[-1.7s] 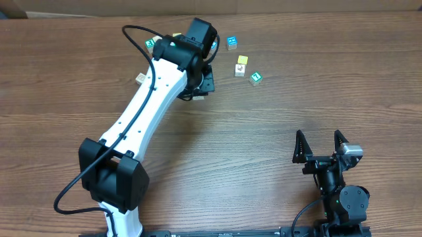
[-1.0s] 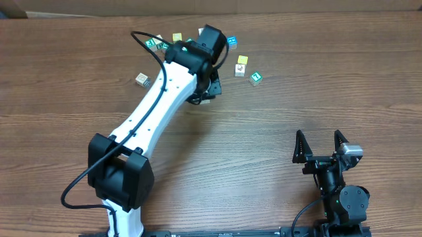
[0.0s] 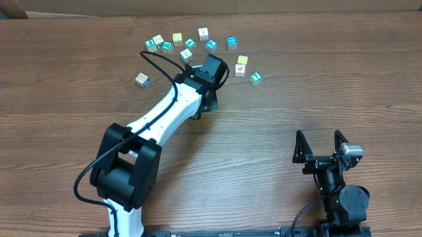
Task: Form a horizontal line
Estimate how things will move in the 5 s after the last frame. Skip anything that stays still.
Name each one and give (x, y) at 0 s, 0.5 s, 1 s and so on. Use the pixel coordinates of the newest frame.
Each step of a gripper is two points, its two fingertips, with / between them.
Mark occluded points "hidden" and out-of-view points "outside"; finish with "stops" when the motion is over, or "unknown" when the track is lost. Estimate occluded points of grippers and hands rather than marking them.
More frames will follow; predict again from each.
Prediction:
robot's left gripper: (194, 104)/(200, 103) (194, 106)/(199, 106) (194, 106)/(199, 106) (196, 107)/(201, 107) (193, 107)/(199, 107) (196, 108)/(201, 108) (192, 109)/(204, 108) (187, 103)/(205, 103) (188, 32)/(216, 32) (194, 57)/(213, 62) (197, 59)/(215, 65)

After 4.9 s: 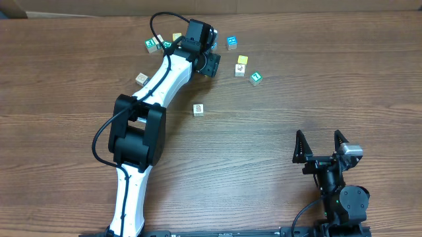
white block with ball picture: hidden hidden hidden hidden hidden hidden (204, 86) (204, 85) (207, 86) (218, 97) (214, 106)
robot's left gripper: (196, 58)/(214, 64) (202, 64)/(211, 67) (200, 67)/(211, 70) (201, 73)/(208, 75) (195, 82)/(202, 83) (198, 87)/(209, 88) (199, 81)/(209, 81) (200, 82)/(206, 82) (203, 78)/(210, 78) (216, 92)/(223, 92) (212, 102)/(218, 101)

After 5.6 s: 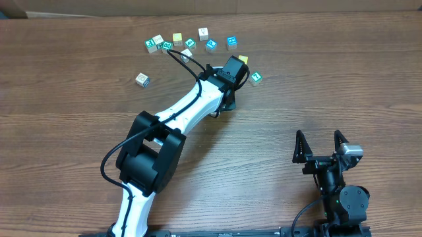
robot's left gripper: (209, 103)/(221, 102) (216, 89)/(222, 89) (229, 98)/(229, 98) (226, 102)/(226, 102) (223, 103)/(223, 103) (220, 105)/(220, 105) (219, 106)/(219, 106) (217, 108)/(217, 108) (216, 109)/(216, 109) stops

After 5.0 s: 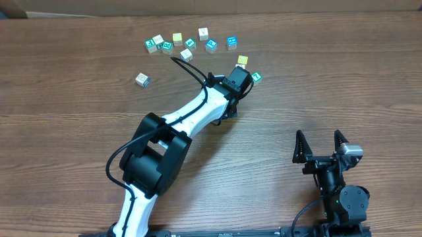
robot's left gripper: (215, 111)/(215, 111) (219, 103)/(219, 103) (218, 72)/(218, 72) (202, 69)/(202, 69) (199, 74)/(199, 74) (150, 82)/(152, 81) (112, 91)/(139, 77) stops

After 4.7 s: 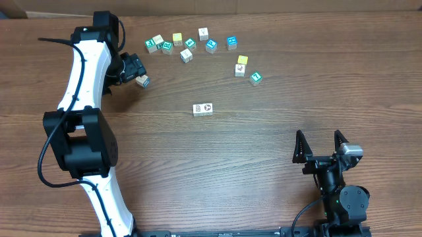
robot's right gripper: (302, 132)/(335, 131) (301, 132)/(335, 131) (301, 132)/(334, 131) (296, 134)/(329, 131) (304, 134)/(339, 130) (303, 120)/(339, 115) (283, 106)/(314, 107) (280, 99)/(311, 100) stops

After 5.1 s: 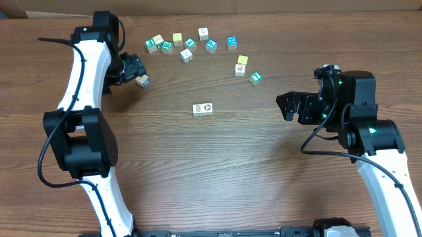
robot's right gripper: (280, 99)/(311, 100) (280, 99)/(311, 100) (280, 99)/(311, 99) (280, 99)/(311, 99) (280, 99)/(311, 99) (280, 99)/(311, 99) (299, 85)/(307, 86) (303, 70)/(317, 73) (291, 71)/(308, 75) (287, 72)/(306, 76) (287, 72)/(307, 77)

